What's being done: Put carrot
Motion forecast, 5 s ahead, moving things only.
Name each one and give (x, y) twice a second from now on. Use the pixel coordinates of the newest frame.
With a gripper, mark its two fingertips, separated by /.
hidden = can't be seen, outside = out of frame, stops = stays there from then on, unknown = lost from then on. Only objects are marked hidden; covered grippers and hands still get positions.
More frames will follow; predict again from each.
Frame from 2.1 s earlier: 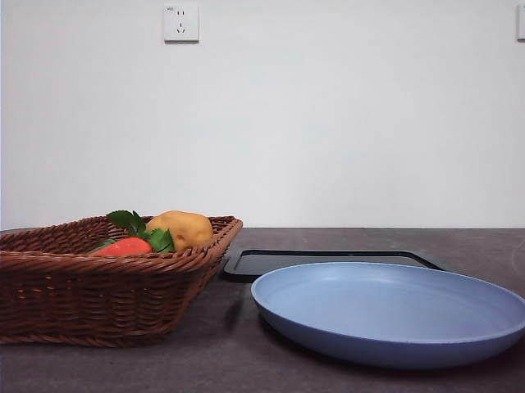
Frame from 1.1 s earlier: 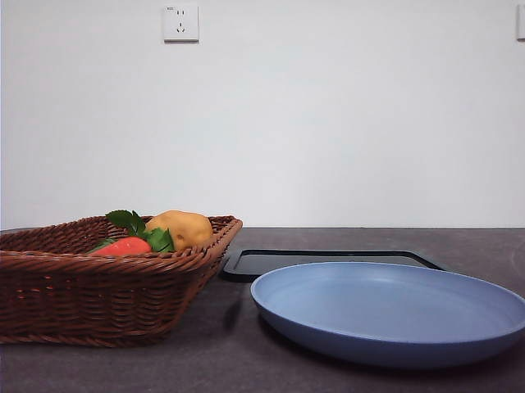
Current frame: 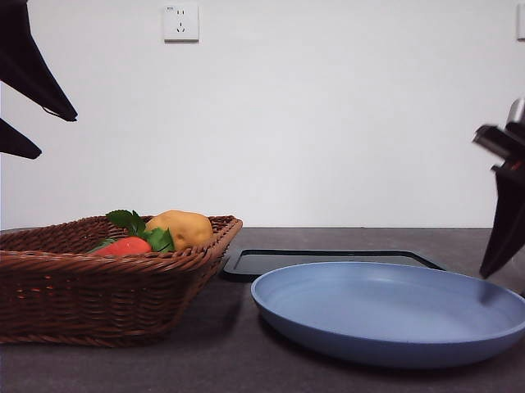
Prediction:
toy carrot with green leaves: (121, 248) (121, 248) (121, 248) (123, 251) (215, 183) (337, 86) (384, 187) (394, 215) (364, 224) (338, 235) (340, 244)
blue plate: (390, 314) (403, 298) (430, 256) (435, 233) (427, 233) (417, 235) (407, 235) (397, 234) (361, 237) (334, 246) (336, 255)
left gripper: (76, 118)/(40, 155) (87, 125)/(46, 157) (124, 178)/(74, 193) (144, 266)/(100, 264) (239, 198)/(194, 197) (375, 85)/(325, 88) (408, 196)/(360, 192) (407, 223)/(358, 219) outside outside outside
right gripper: (484, 277)/(523, 295) (500, 295)/(518, 313) (523, 246)/(523, 260) (523, 221)/(523, 236) (521, 221)/(523, 236) (516, 221)/(523, 237) (510, 221)/(523, 237) (495, 223)/(509, 236) (444, 230)/(455, 238) (405, 232)/(419, 242) (410, 219)/(435, 233)

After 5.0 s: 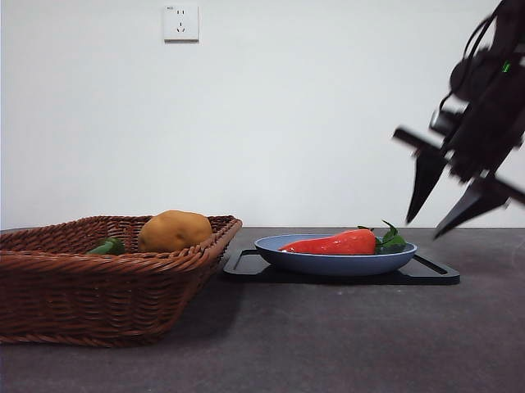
left gripper: outside (125, 31)/(120, 32) outside (6, 25)/(2, 33) outside outside outside outside outside outside outside
right gripper: (408, 223)/(434, 238) (458, 105)/(464, 109) (488, 63)/(493, 69) (496, 55)/(499, 62) (496, 55)/(499, 62) (496, 55)/(499, 62) (496, 55)/(499, 62) (496, 55)/(500, 62) (496, 55)/(499, 62) (496, 55)/(500, 62) outside

